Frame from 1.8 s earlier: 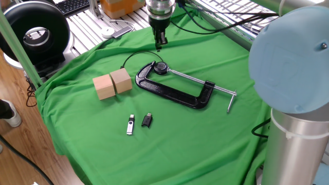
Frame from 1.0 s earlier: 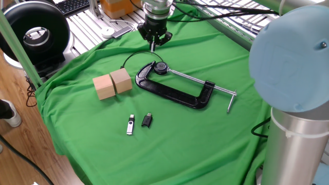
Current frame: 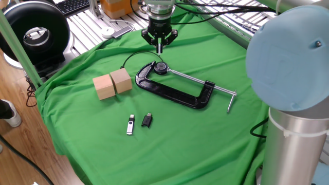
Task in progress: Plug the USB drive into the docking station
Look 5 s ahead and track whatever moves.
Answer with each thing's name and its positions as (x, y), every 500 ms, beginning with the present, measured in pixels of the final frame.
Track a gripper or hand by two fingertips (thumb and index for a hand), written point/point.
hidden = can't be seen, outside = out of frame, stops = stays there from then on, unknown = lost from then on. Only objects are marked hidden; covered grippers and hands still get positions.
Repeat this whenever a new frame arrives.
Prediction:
small key with black head: (159, 52) (155, 52) (151, 53) (153, 53) (158, 51) (160, 51) (154, 52) (145, 54) (147, 54) (151, 53) (148, 52)
gripper: (159, 52)/(159, 52) (155, 52)/(155, 52) (151, 52)/(150, 52) (152, 53)/(152, 53) (157, 50)/(156, 50) (160, 52)/(161, 52) (154, 52)/(154, 52) (144, 52)/(145, 52) (146, 52)/(146, 52) (150, 51)/(151, 51) (147, 51)/(148, 51)

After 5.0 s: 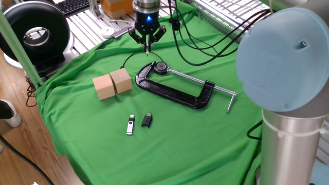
small key with black head: (148, 52) (149, 48) (149, 44) (148, 42) (147, 43) (149, 47) (154, 50) (157, 51) (159, 53) (162, 57) (163, 57)
gripper: (147, 51)/(147, 51) (147, 48)/(148, 48) (149, 43)/(149, 43) (147, 41)/(147, 41) (146, 42)/(146, 42) (150, 46)/(149, 46) (155, 49)/(154, 49) (155, 50)/(155, 50) (159, 52)/(158, 52) (162, 56)/(161, 56) (162, 56)/(162, 56)

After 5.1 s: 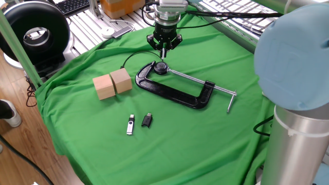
small key with black head: (163, 58) (165, 54) (165, 49) (162, 45) (160, 42) (161, 45) (159, 47) (153, 49) (157, 52) (160, 55) (163, 55)
gripper: (163, 56)/(162, 56) (165, 54)/(165, 54) (165, 49)/(165, 49) (163, 44)/(163, 44) (160, 42)/(160, 41) (160, 45)/(160, 45) (158, 46)/(158, 46) (152, 48)/(152, 48) (156, 50)/(156, 50) (159, 55)/(160, 55) (161, 56)/(161, 56)

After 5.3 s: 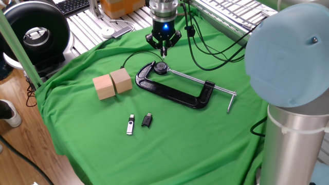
small key with black head: (164, 55) (160, 53) (156, 49) (152, 47) (146, 48) (137, 49) (130, 50) (127, 51) (125, 50) stops
black C-clamp: (180, 89) (180, 89) (180, 89) (180, 89) (180, 89) (180, 89) (179, 91) (175, 102) (168, 104) (162, 105) (156, 99)
round black cable lock: (157, 65) (157, 65) (157, 65) (157, 65) (157, 65) (157, 65) (159, 66) (167, 71) (174, 74) (179, 76) (175, 72)
black USB drive: (147, 120) (147, 120) (147, 120) (147, 120) (147, 120) (147, 120) (147, 120) (147, 120) (142, 121) (138, 121) (135, 121)
human hand: outside outside (109, 50)/(120, 53) (121, 65)/(132, 65) (132, 84)/(151, 81) (132, 87)/(158, 81) (138, 89)/(155, 81) (138, 84)/(154, 82) (141, 79)/(157, 78) (143, 75)/(160, 76) (142, 67)/(158, 68)
gripper: (163, 55)/(163, 55) (160, 51)/(160, 51) (155, 47)/(155, 47) (151, 47)/(151, 47) (144, 47)/(145, 47) (133, 48)/(134, 48) (128, 48)/(129, 48) (125, 49)/(126, 49) (123, 49)/(123, 49) stops

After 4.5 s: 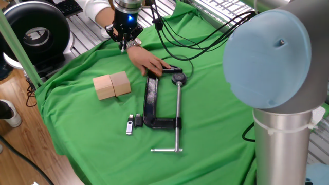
small key with black head: (123, 49) (123, 49) (137, 50) (154, 50) (165, 51) (168, 56) (171, 61) (174, 66) stops
black C-clamp: (162, 105) (156, 99) stops
human hand: (143, 75)/(160, 76) (142, 67)/(158, 68) (122, 44)/(130, 40) outside outside outside outside outside outside outside outside
gripper: (122, 48)/(122, 48) (121, 48)/(122, 48) (138, 49)/(138, 49) (155, 49)/(156, 49) (163, 49)/(164, 48) (168, 56)/(168, 56) (170, 60)/(171, 60) (172, 63)/(173, 63) (174, 66)/(174, 65) stops

